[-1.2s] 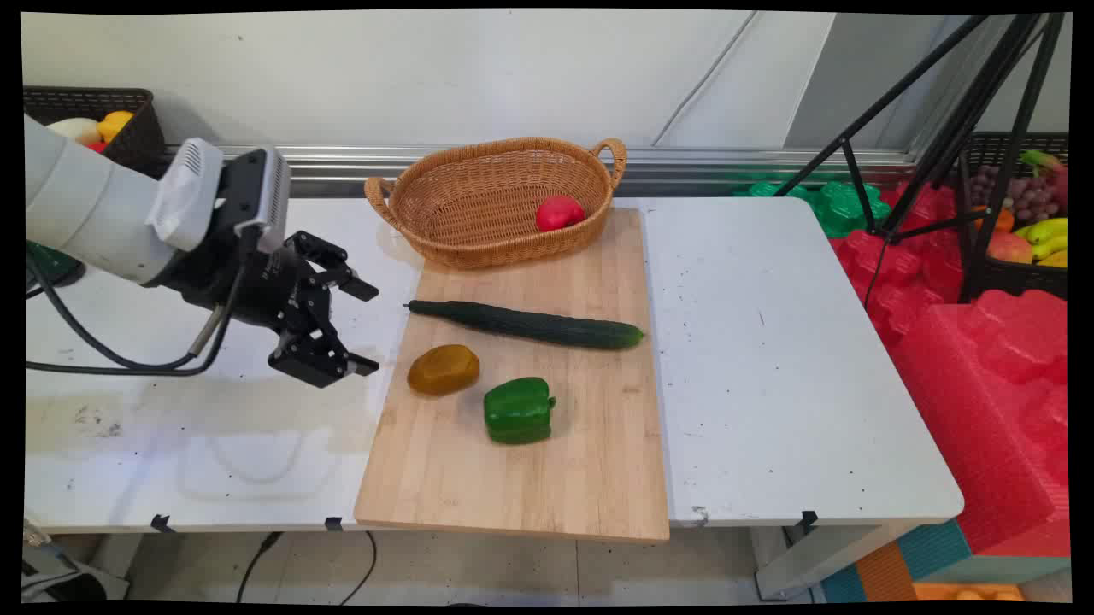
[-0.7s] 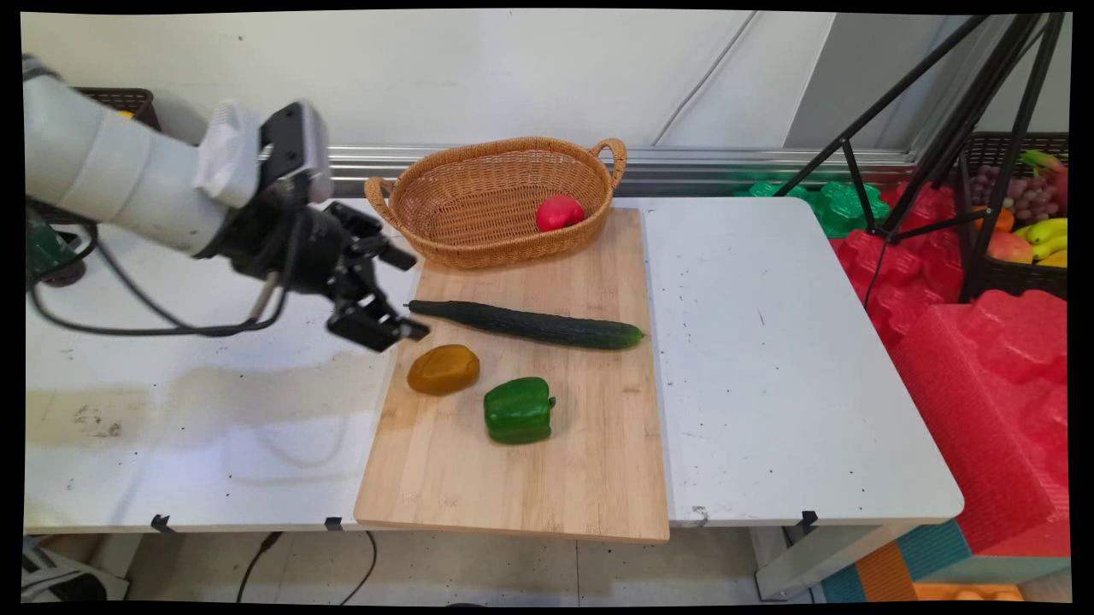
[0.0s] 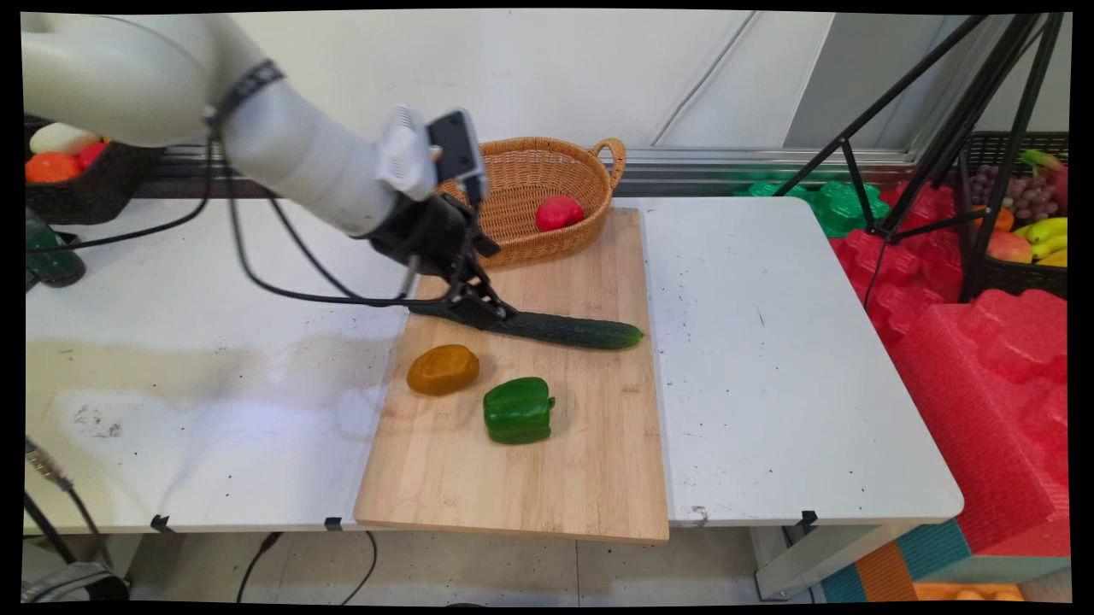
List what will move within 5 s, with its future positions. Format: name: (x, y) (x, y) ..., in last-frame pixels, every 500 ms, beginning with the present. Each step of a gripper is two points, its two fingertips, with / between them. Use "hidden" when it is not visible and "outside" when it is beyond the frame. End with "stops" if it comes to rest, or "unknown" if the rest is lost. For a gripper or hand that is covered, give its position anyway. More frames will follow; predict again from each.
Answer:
dark green cucumber: (528, 325) (528, 325) (528, 325) (528, 326) (538, 297) (549, 262) (549, 164) (538, 85) (529, 97) (519, 132) (509, 170)
black robot gripper: (504, 319)/(497, 249) (520, 334)/(518, 271) (530, 348)/(527, 290) (530, 341)/(528, 313) (532, 312)/(531, 285) (534, 277)/(533, 250) (535, 180)/(533, 153) (521, 103)/(521, 74) (521, 112)/(520, 86) (519, 145)/(517, 120) (514, 174)/(511, 148)

